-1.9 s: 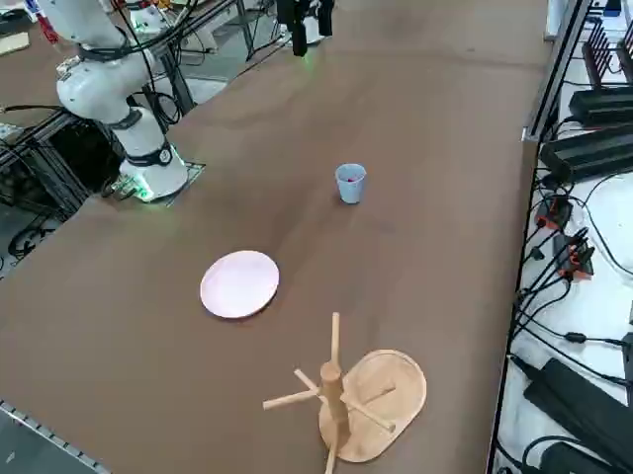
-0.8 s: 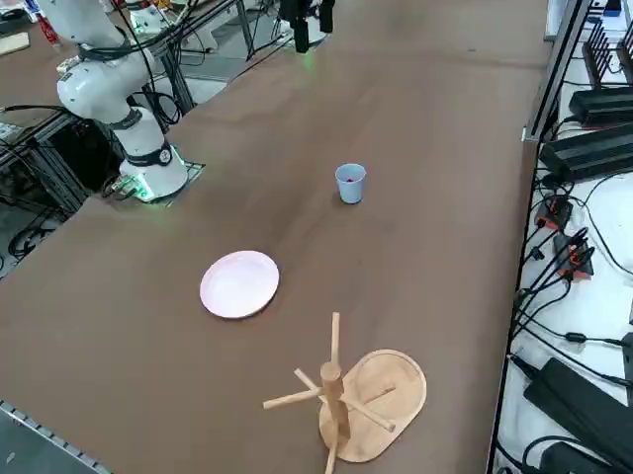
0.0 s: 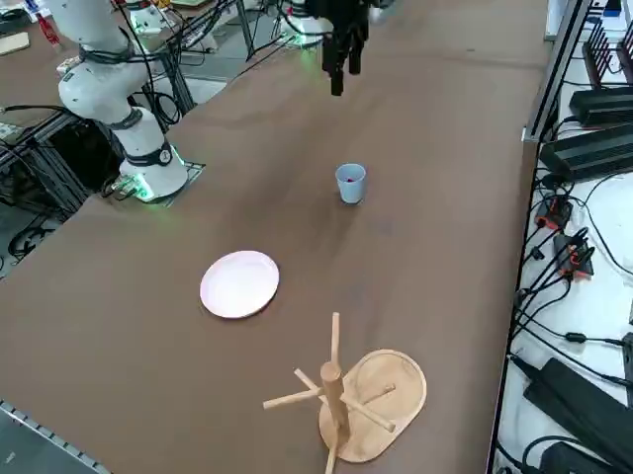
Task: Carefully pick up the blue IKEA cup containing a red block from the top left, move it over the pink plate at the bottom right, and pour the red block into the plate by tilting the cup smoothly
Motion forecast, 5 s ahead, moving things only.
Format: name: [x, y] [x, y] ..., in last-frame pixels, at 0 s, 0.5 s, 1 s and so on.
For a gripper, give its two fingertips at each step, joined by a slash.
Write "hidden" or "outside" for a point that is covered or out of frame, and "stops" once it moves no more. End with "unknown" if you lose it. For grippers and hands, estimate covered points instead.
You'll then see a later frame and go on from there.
gripper: [336, 93]/[355, 73] [352, 121]/[367, 100] [351, 133]/[367, 113] [345, 145]/[361, 124] [347, 155]/[360, 135] [347, 162]/[360, 142] [349, 171]/[360, 151] stops

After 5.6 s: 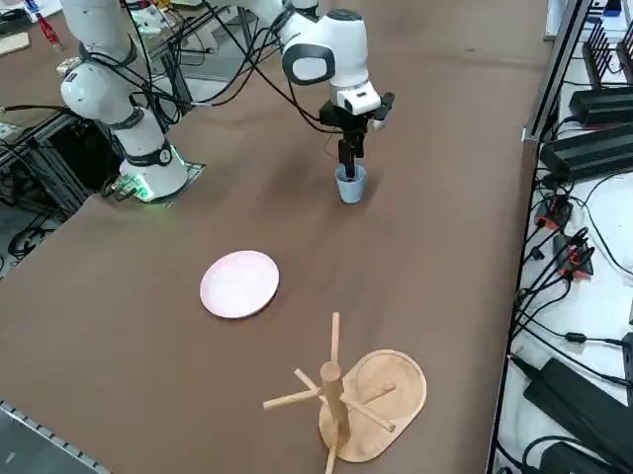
blue cup: [350, 184] [350, 184] [350, 184] [350, 184] [349, 184] [347, 179] [343, 171] [333, 171] [318, 178] [302, 185] [286, 192]
red block: [351, 188] [351, 188] [351, 188] [351, 186] [352, 184] [350, 178] [346, 170] [336, 170] [321, 177] [305, 185] [290, 193]
gripper: [350, 176]/[360, 157] [350, 177]/[359, 158] [349, 179]/[357, 164] [352, 176]/[357, 167] [354, 172]/[355, 172] [354, 172]/[355, 172] [350, 165]/[350, 165] [345, 149]/[345, 149] [334, 142]/[334, 142] [315, 164]/[315, 164] [291, 183]/[291, 183]

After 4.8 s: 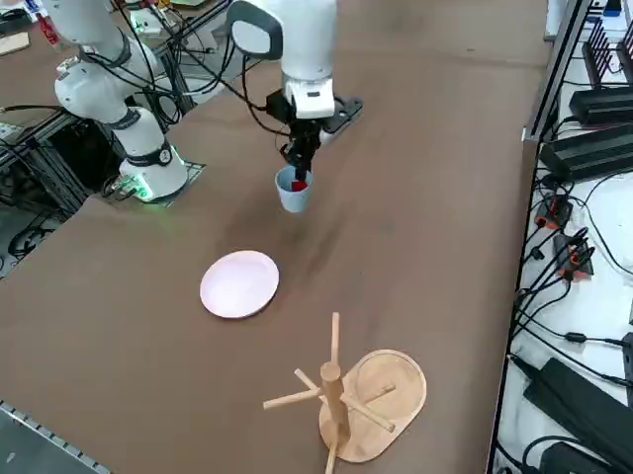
blue cup: [294, 189] [279, 195] [264, 202] [249, 208] [242, 226] [243, 220] stops
red block: [298, 189] [283, 197] [267, 204] [252, 212] [242, 229] [241, 224] stops
gripper: [303, 176]/[303, 176] [279, 189]/[279, 189] [264, 192]/[264, 192] [250, 193]/[251, 192] [241, 210]/[241, 210] [240, 209]/[240, 208] [235, 199]/[235, 198] [239, 202]/[239, 201] [234, 203]/[234, 202] [233, 209]/[232, 209] [232, 209]/[232, 208]

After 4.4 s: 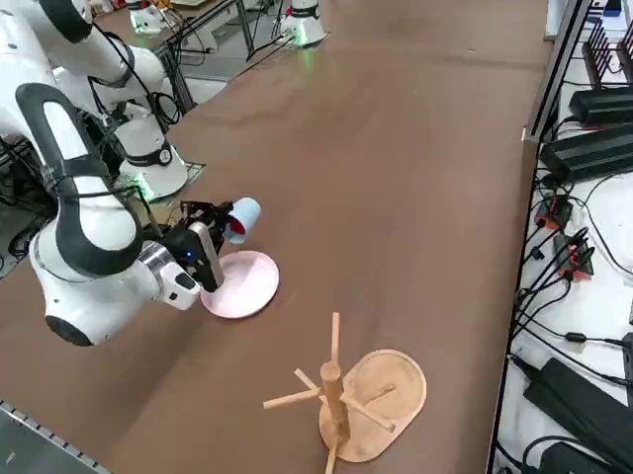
blue cup: [241, 219] [242, 218] [242, 217] [242, 216] [243, 217] [243, 217] [246, 217] [258, 215] [270, 213] [294, 204] [317, 195]
red block: [237, 224] [238, 224] [238, 223] [238, 222] [235, 252] [232, 281] [229, 303] stops
gripper: [231, 208]/[231, 208] [234, 211]/[234, 210] [229, 207]/[229, 206] [231, 208]/[230, 208] [232, 213]/[232, 212] [231, 212]/[230, 211] [228, 213]/[228, 213] [233, 216]/[232, 216] [258, 203]/[258, 202] [293, 181]/[294, 180] [324, 177]/[324, 176]

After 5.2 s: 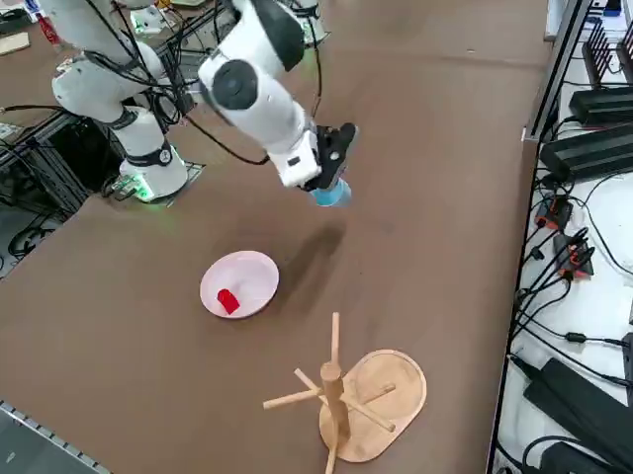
blue cup: [329, 191] [339, 174] [344, 172] [347, 174] stops
gripper: [336, 177]/[336, 176] [349, 162]/[350, 161] [355, 154]/[355, 153] [363, 161]/[363, 161] [365, 167]/[366, 166] [364, 171]/[365, 171] [361, 173]/[366, 172] [358, 175]/[371, 172] [367, 167]/[384, 163] [370, 159]/[396, 152] [373, 150]/[400, 142]

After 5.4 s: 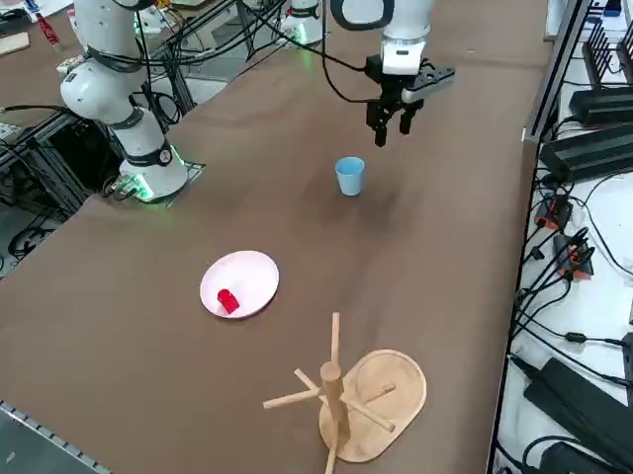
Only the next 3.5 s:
gripper: [380, 145]/[404, 133] [379, 166]/[399, 145] [365, 170]/[383, 148] [329, 85]/[351, 66] [300, 52]/[326, 31] [292, 75]/[319, 53] [290, 68]/[317, 46] [291, 65]/[317, 43]

